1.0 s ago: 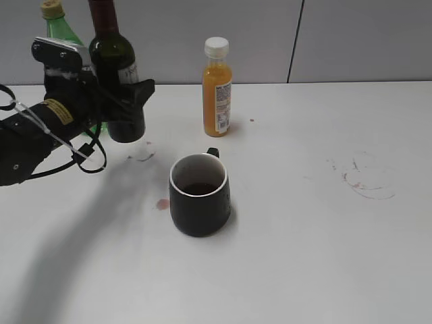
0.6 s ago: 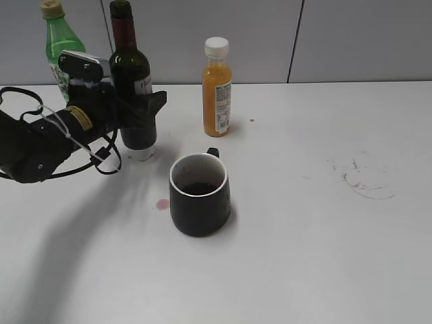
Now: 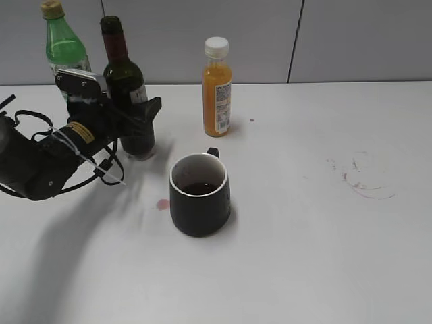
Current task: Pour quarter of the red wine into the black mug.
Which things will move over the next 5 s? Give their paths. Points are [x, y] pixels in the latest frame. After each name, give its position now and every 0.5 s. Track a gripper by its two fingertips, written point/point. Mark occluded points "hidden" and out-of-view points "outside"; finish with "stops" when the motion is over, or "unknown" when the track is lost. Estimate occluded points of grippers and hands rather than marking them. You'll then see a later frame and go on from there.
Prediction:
robot's left gripper: [130, 90]/[156, 99] [128, 96]/[154, 105] [127, 86]/[160, 98] [111, 31]/[149, 44] outside outside/[36, 42] outside outside outside stops

